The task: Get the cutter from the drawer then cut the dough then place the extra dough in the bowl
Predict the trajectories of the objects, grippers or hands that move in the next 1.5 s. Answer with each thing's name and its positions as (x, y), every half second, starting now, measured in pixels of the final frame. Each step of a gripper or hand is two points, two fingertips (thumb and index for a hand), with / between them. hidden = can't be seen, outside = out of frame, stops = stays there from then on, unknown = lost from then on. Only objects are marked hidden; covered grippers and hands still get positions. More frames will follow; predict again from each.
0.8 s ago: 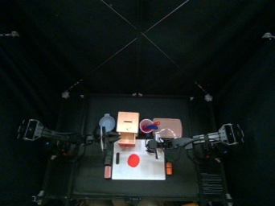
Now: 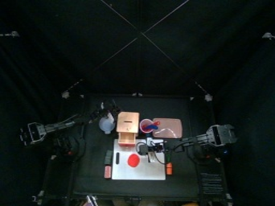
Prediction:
left gripper: (113, 123)/(114, 122) (122, 118)/(123, 117) (127, 119)/(129, 118) (127, 119)/(129, 118)
right gripper: (150, 162)/(153, 162) (144, 165)/(146, 165) (139, 163)/(141, 163) (137, 159)/(140, 158)
hand on the left: outside (94, 203)/(98, 194) (100, 204)/(104, 195) (99, 204)/(103, 194)

